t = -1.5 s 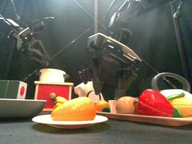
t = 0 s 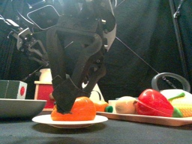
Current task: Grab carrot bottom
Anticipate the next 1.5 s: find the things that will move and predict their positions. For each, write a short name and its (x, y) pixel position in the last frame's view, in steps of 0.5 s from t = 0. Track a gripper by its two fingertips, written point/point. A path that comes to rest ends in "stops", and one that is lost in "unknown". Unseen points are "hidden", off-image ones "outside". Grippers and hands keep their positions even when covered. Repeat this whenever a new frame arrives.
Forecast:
orange toy carrot bottom: (74, 109) (75, 111) (74, 105) (72, 96)
right gripper: (64, 113)/(80, 108) (70, 124)/(79, 114) (71, 116)/(77, 110) (69, 105)/(76, 101)

